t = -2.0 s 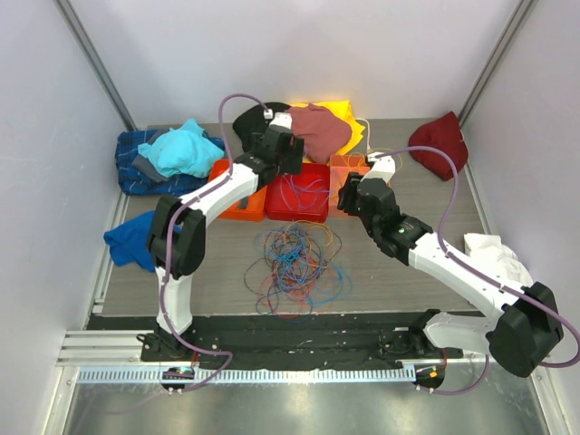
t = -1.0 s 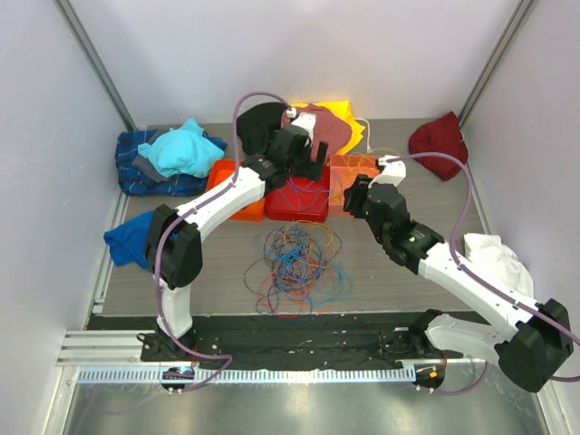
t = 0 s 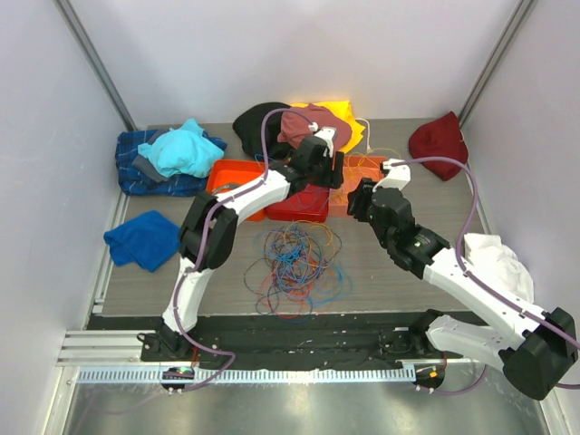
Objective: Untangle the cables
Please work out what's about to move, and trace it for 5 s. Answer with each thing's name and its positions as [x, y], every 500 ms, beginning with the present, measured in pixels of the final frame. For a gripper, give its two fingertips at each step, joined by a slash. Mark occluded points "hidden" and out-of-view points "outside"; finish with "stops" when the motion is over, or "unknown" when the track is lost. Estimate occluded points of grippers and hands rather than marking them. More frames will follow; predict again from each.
blue cable: [300, 189] [297, 188] [295, 188] [294, 185] [293, 187] [293, 188] [294, 188] [294, 188] [294, 188] [294, 188] [291, 182]
robot's left gripper: [325, 177]/[342, 180] [324, 184]/[334, 186] [319, 170]/[320, 170] [290, 149]/[291, 149] [274, 156]/[274, 156] [283, 186]/[286, 187] [264, 155]/[296, 160] [234, 178]/[244, 176] [238, 183]/[261, 171] [253, 184]/[260, 179] [257, 164]/[257, 163]

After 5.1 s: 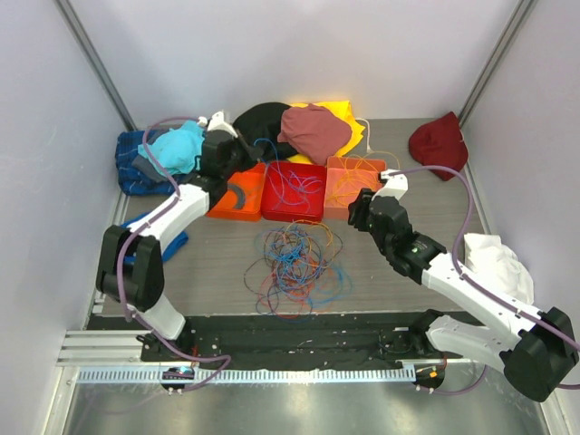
blue cable: [290, 180] [300, 185] [296, 190] stops
blue cable: [293, 260] [293, 260] [293, 260] [293, 260] [293, 260] [293, 260] [293, 260] [293, 260] [293, 260] [293, 259] [286, 240]
robot's left gripper: [261, 151]/[262, 151] [285, 163]/[285, 163] [271, 187]/[282, 187] [246, 158]/[279, 156] [233, 204]/[265, 200] [259, 257]/[276, 257] [280, 274]/[292, 276] [270, 281]/[289, 284] [281, 289]/[296, 291] [292, 286]/[292, 286] [275, 207]/[276, 207]
robot's right gripper: [351, 206]/[364, 207] [353, 204]/[365, 206] [353, 206]/[366, 208] [353, 208]/[365, 209] [347, 233]/[358, 233] [344, 240]/[354, 240] stops

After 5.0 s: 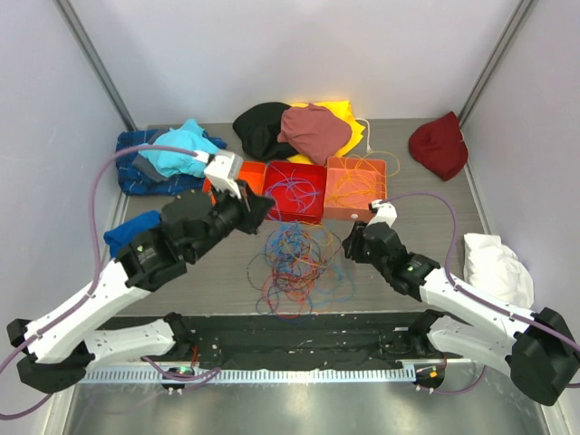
blue cable: [285, 238] [282, 170] [291, 141] [300, 160] [299, 166] [296, 172] [294, 176] [294, 183] [299, 188] stops
robot's left gripper: [274, 201]/[274, 201] [265, 120]/[266, 120] [255, 83]/[256, 83] [275, 108]/[276, 108] [288, 120]/[288, 120] [281, 140]/[282, 140] [271, 129]/[271, 129] [281, 148]/[282, 148] [290, 174]/[291, 174] [285, 166]/[285, 166] [278, 178]/[278, 178]
robot's right gripper: [344, 243]/[354, 244] [335, 234]/[345, 234] [307, 235]/[317, 232] [340, 230]/[350, 229] [351, 231]/[362, 231] [352, 233]/[364, 232] [353, 234]/[365, 233] stops

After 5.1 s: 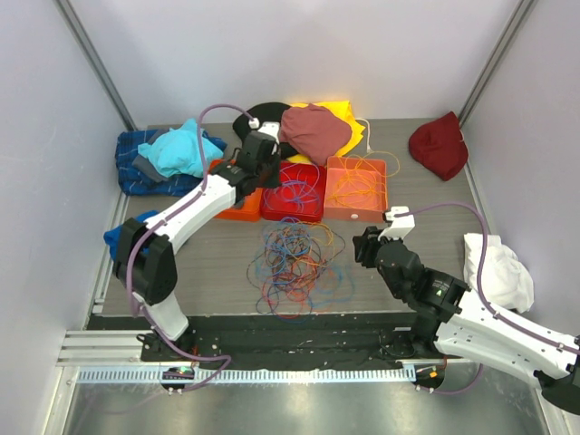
blue cable: [277, 258] [277, 258] [277, 258] [277, 258] [277, 258] [277, 258] [277, 258] [277, 253] [279, 229] [286, 197] [286, 180]
robot's left gripper: [277, 178]/[277, 178] [279, 176]/[280, 176] [297, 176]/[298, 177] [266, 151]/[297, 152] [254, 208]/[286, 211] [268, 255]/[284, 257] [276, 263]/[289, 265] [279, 255]/[280, 255] [254, 177]/[254, 177] [266, 134]/[266, 134] [294, 135]/[294, 135]
robot's right gripper: [355, 237]/[367, 237] [354, 238]/[365, 237] [354, 237]/[365, 237] [351, 239]/[363, 238] [349, 239]/[361, 238] [344, 242]/[355, 241] [343, 242]/[354, 241] [344, 242]/[355, 241] [339, 243]/[350, 242] [337, 243]/[348, 242] [346, 240]/[356, 239]

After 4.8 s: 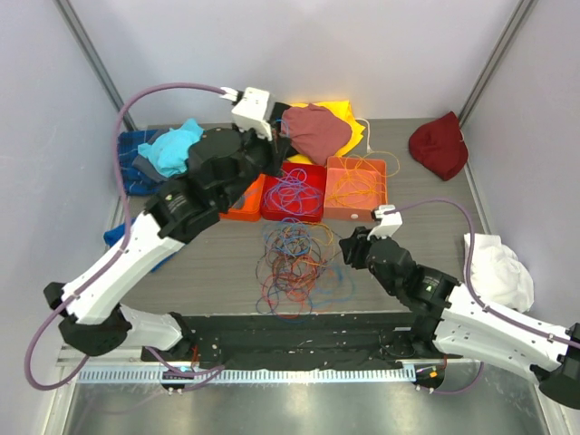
blue cable: [289, 180] [282, 179] [287, 183] [291, 190] stops
light blue cable: [330, 285] [330, 285] [330, 285] [330, 285] [330, 285] [330, 285] [330, 285] [330, 285] [330, 285] [329, 280] [314, 228]
robot's left gripper: [289, 137]/[289, 137] [290, 131]/[290, 131] [299, 142]/[300, 142] [298, 190]/[299, 190] [285, 178]/[315, 181] [283, 209]/[315, 218] [284, 250]/[308, 254] [318, 281]/[334, 291] [316, 288]/[332, 298] [322, 287]/[322, 287] [306, 196]/[307, 196]
robot's right gripper: [341, 241]/[352, 240] [350, 239]/[361, 238] [355, 241]/[366, 241] [356, 243]/[367, 243] [357, 244]/[368, 243] [361, 245]/[373, 245] [360, 248]/[372, 249] [366, 245]/[377, 246] stops

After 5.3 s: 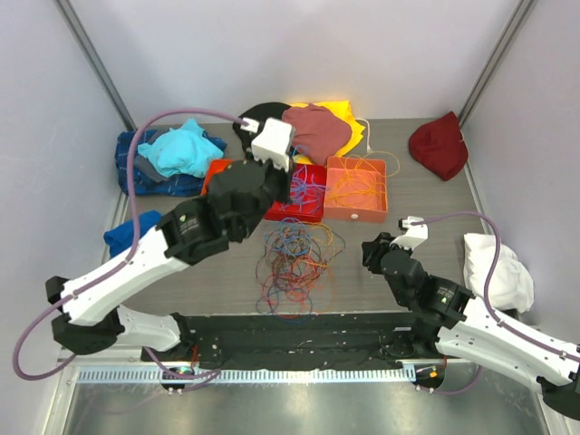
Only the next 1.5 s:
light blue cable: [302, 184] [290, 189] [292, 192] [294, 195]
robot's left gripper: [294, 162]/[295, 162] [288, 155]/[289, 155] [292, 161]/[292, 161] [291, 180]/[295, 181]

